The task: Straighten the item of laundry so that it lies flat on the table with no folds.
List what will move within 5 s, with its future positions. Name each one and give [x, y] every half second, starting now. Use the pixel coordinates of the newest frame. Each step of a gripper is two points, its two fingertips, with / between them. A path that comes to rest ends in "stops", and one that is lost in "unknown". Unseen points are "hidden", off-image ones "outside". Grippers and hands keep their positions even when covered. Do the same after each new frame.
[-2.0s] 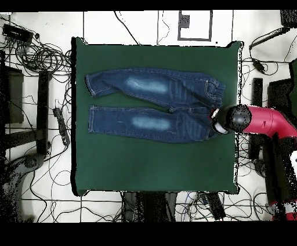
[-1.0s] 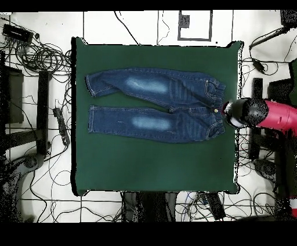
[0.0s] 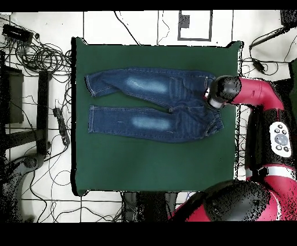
gripper: [212, 100]/[212, 100] [213, 99]/[213, 99] [215, 100]/[215, 100] [222, 101]/[222, 101] [227, 102]/[227, 102] [222, 102]/[222, 102] [214, 100]/[214, 100] [207, 101]/[207, 101] [204, 109]/[204, 109] [203, 119]/[203, 119] [200, 123]/[200, 123]

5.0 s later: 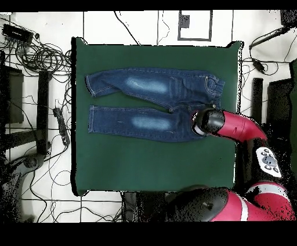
gripper: [201, 122]/[201, 122] [201, 122]/[201, 122] [201, 125]/[201, 125] [200, 133]/[200, 133] [198, 134]/[198, 134] [200, 135]/[200, 135] [197, 133]/[197, 133] [193, 130]/[193, 130] [196, 120]/[196, 120] [201, 106]/[201, 106] [201, 101]/[201, 101]

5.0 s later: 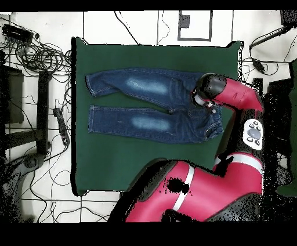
blue jeans: [160, 107] [160, 107] [160, 106] [164, 103] [172, 100] stops
gripper: [201, 101]/[201, 101] [201, 100]/[201, 100] [202, 100]/[202, 100] [211, 96]/[211, 96] [221, 91]/[221, 91] [221, 90]/[221, 90] [220, 91]/[220, 91] [215, 94]/[215, 94] [212, 94]/[212, 94] [216, 99]/[216, 99] [215, 108]/[215, 108]

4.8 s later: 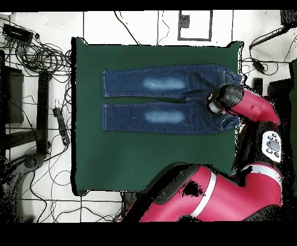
gripper: [215, 106]/[215, 106] [214, 110]/[214, 110] [212, 112]/[212, 112] [212, 112]/[212, 112] [208, 113]/[208, 113] [200, 114]/[200, 114] [196, 114]/[196, 114] [192, 113]/[192, 113] [181, 111]/[181, 111] [177, 112]/[177, 112] [174, 113]/[174, 113]

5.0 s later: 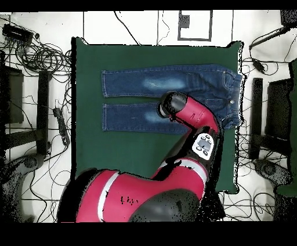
gripper: [174, 113]/[174, 113] [174, 112]/[174, 112] [170, 110]/[170, 110] [169, 110]/[169, 110] [169, 110]/[169, 110] [168, 110]/[168, 110] [166, 112]/[166, 112] [169, 117]/[169, 117] [198, 107]/[198, 107] [216, 95]/[216, 95] [208, 94]/[208, 94]

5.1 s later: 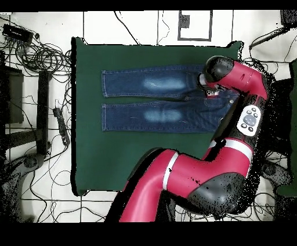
gripper: [209, 93]/[209, 93] [208, 92]/[208, 92] [209, 91]/[209, 91] [209, 91]/[209, 91] [209, 91]/[209, 91] [203, 90]/[203, 90] [197, 87]/[197, 87] [210, 85]/[210, 85] [225, 88]/[225, 88] [218, 89]/[218, 89] [211, 88]/[211, 88]

